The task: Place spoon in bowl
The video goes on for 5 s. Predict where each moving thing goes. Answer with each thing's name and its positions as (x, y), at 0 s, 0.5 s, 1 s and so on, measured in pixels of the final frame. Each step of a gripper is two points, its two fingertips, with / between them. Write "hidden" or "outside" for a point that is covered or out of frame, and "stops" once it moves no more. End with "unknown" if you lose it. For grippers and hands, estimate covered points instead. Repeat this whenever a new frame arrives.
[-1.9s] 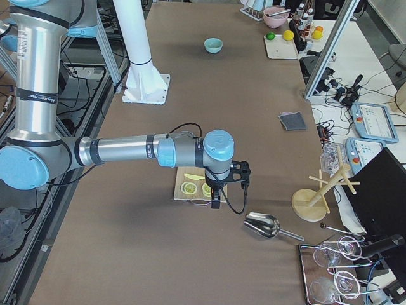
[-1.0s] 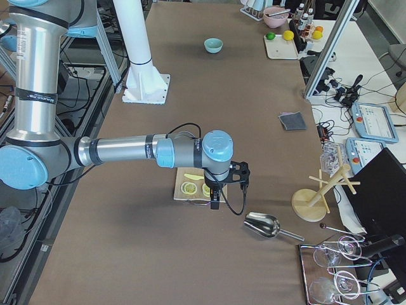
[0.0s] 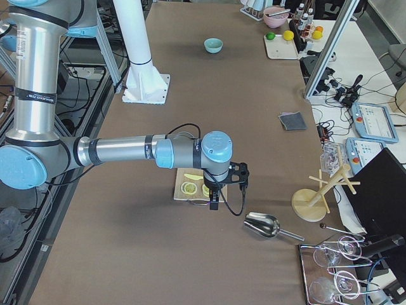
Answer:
robot's left gripper: outside outside outside outside (235, 4)/(232, 8) (229, 22)/(227, 24) (221, 34)/(218, 36) (216, 37)/(213, 40) (215, 39)/(213, 41) (216, 41)/(214, 43) (215, 43)/(215, 43)

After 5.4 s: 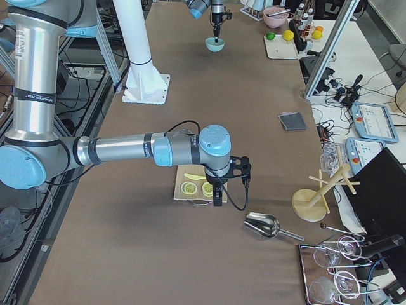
light green bowl: (215, 44) (221, 57) (226, 69) (225, 81) (224, 85) stops
robot's left gripper: (218, 43)/(218, 43) (230, 48)/(230, 48) (227, 67)/(227, 67) (224, 76)/(224, 76) (224, 78)/(224, 79) (229, 66)/(229, 71) (239, 47)/(240, 52) (244, 40)/(245, 45) stops
robot's right gripper: (219, 178)/(220, 201) (227, 170)/(229, 191) (229, 165)/(231, 186) (227, 162)/(229, 183) (227, 160)/(229, 181) (226, 146)/(228, 165) (222, 133)/(225, 150) (219, 141)/(223, 156) (215, 147)/(218, 161) (212, 149)/(215, 163) (213, 154)/(214, 159)

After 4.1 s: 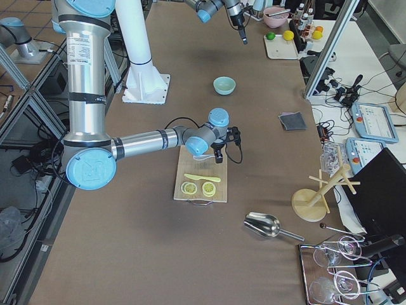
white spoon: (206, 156) (207, 156) (208, 155) (215, 141) (228, 115) (232, 99) (229, 89) (227, 81) (227, 82) (226, 83) hidden
robot's left gripper: (245, 40)/(245, 45) (245, 40)/(245, 45) (245, 40)/(245, 45) (246, 37)/(246, 42) (249, 22)/(247, 27) (250, 13)/(248, 18) stops
robot's right gripper: (214, 148)/(217, 162) (212, 150)/(215, 163) (213, 154)/(214, 157) (220, 148)/(221, 151) (237, 119)/(238, 122) (241, 88)/(241, 90) (239, 80)/(239, 82) (235, 80)/(235, 82) (233, 80)/(233, 82) (234, 82)/(234, 84) (234, 79)/(234, 86)

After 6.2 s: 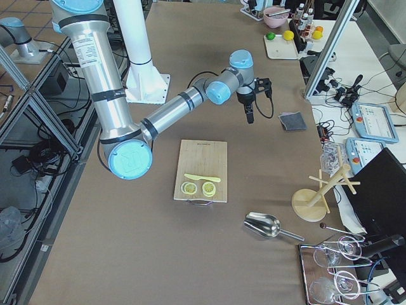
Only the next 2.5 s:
robot's left gripper: (255, 7)/(254, 14) (252, 5)/(250, 12) outside/(243, 1) outside/(237, 1) outside outside
robot's right gripper: (248, 107)/(251, 122) (250, 133)/(253, 150) (237, 181)/(241, 202) (223, 198)/(225, 220) stops

